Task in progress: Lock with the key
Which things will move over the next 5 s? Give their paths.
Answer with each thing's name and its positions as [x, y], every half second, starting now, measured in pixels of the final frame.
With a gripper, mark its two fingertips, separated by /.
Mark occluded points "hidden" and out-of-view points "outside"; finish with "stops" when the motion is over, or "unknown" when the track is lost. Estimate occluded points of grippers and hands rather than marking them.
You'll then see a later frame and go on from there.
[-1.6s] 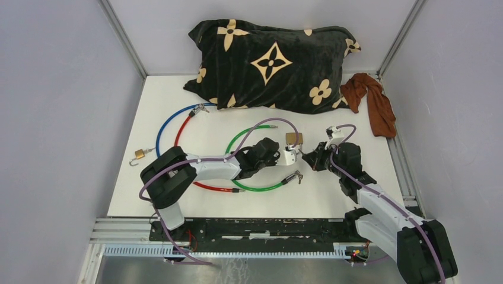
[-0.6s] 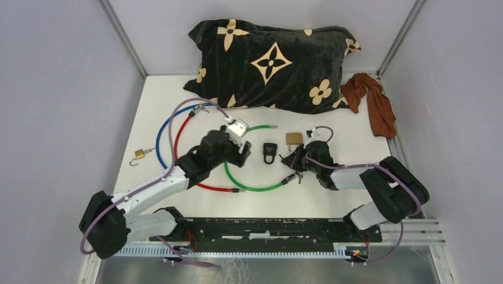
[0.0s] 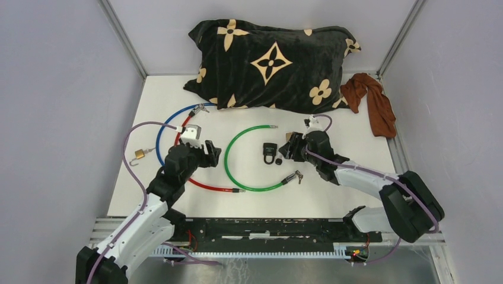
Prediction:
green cable lock: [256, 159] [256, 159] [256, 159] [258, 158] [247, 153] stops
silver cable lock keys: [299, 177] hidden hidden [302, 184] hidden hidden [261, 184] stops
robot's left gripper: [204, 146]/[219, 148] [195, 157]/[208, 152] [193, 151]/[204, 145] [193, 153]/[201, 146] [214, 161]/[224, 152] [223, 152]/[224, 151] [228, 151]/[229, 152] stops
robot's right gripper: [280, 149]/[290, 150] [276, 167]/[288, 158] [263, 197]/[267, 181] [261, 190]/[261, 190] [240, 175]/[240, 175] [235, 178]/[237, 169] [267, 128]/[280, 111] [274, 134]/[283, 122] [289, 142]/[305, 129] [277, 152]/[287, 140] [277, 139]/[277, 139]

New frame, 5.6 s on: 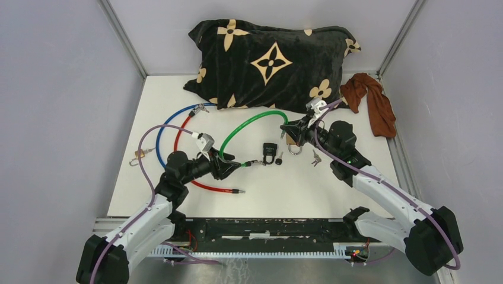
green cable lock: [251, 139] [250, 126] [247, 125] [228, 119] [193, 123] [178, 129] [175, 131] [174, 132] [173, 131] [170, 129] [168, 129]
silver cable lock keys: [262, 162] [252, 151] [253, 150] [246, 145] [234, 135] [227, 134] [225, 133] [223, 133] hidden hidden hidden
robot's left gripper: [235, 156]/[240, 163] [233, 153]/[238, 158] [232, 150]/[238, 157] [225, 143]/[229, 147] [209, 136]/[210, 136] [199, 137]/[200, 137] [197, 137]/[198, 138] [197, 137]/[197, 137] [196, 136]/[196, 137] [190, 132]/[190, 133] [187, 131]/[188, 131]
robot's right gripper: [283, 124]/[283, 124] [284, 111]/[284, 111] [279, 110]/[279, 110] [264, 107]/[264, 107] [230, 111]/[230, 111] [207, 114]/[207, 114] [206, 118]/[206, 118] [206, 120]/[206, 120] [205, 122]/[205, 122] [201, 120]/[201, 120] [200, 122]/[201, 120]

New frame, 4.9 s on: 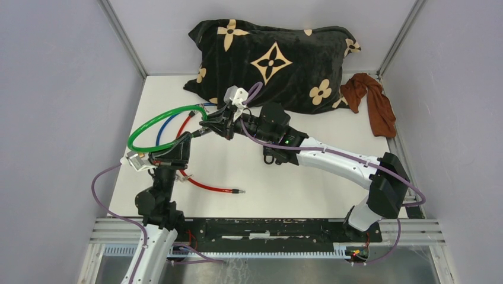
robot's right gripper: [201, 122]/[201, 120] [199, 133]/[202, 124] [203, 149]/[207, 121] [217, 137]/[219, 120] [217, 136]/[217, 130] [217, 130]/[217, 130] [216, 134]/[216, 133] [232, 124]/[238, 113] [239, 133]/[238, 122] [228, 127]/[224, 126] [221, 126]/[219, 126]

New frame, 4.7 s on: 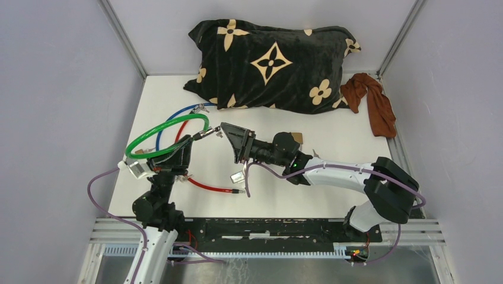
robot's right gripper: [223, 126]/[220, 126] [221, 127]/[218, 128] [216, 128]/[214, 128] [216, 130]/[216, 130] [214, 130]/[214, 130] [215, 132]/[215, 131] [220, 142]/[216, 136] [227, 148]/[219, 134] [220, 144]/[219, 122] [199, 121]/[200, 120] [196, 122]/[197, 117]

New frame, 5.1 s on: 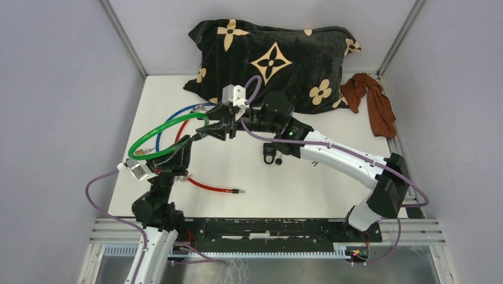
silver cable lock keys: hidden hidden [217, 129] [218, 133] [221, 136] [220, 133] [221, 135] stops
robot's right gripper: [196, 129]/[198, 118] [210, 124]/[212, 104] [215, 130]/[215, 115] [214, 130]/[214, 130] [218, 135]/[218, 135] [217, 130]/[217, 130] [222, 142]/[224, 113] [220, 128]/[218, 113] [223, 134]/[220, 115] [224, 139]/[222, 122] [217, 135]/[217, 130]

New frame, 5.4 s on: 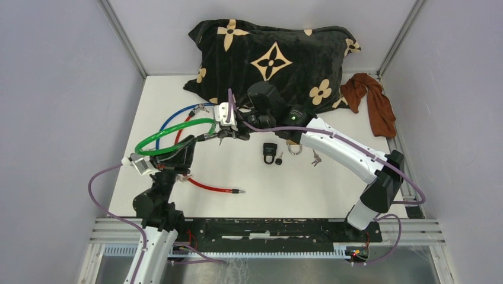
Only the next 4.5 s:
green cable lock: [175, 137] [180, 132] [205, 123] [236, 128] [241, 150] [241, 153] [242, 156] stops
silver cable lock keys: [222, 138] [271, 126] [290, 128] [297, 132] [291, 135] [276, 146] [260, 157] [251, 164] stops
robot's left gripper: [192, 135]/[193, 135] [192, 135]/[193, 136] [209, 124]/[210, 125] [223, 115]/[223, 116] [221, 143]/[219, 148] [219, 148]/[207, 165] [204, 134]/[215, 152] [165, 146]/[185, 147] [170, 150]/[182, 149] [177, 155]/[179, 155]
robot's right gripper: [219, 133]/[219, 133] [280, 125]/[280, 125] [291, 127]/[291, 127] [297, 130]/[297, 130] [289, 136]/[289, 136] [253, 149]/[253, 149] [249, 158]/[250, 157] [250, 147]/[256, 140] [258, 151]/[264, 143] [260, 149]/[266, 141]

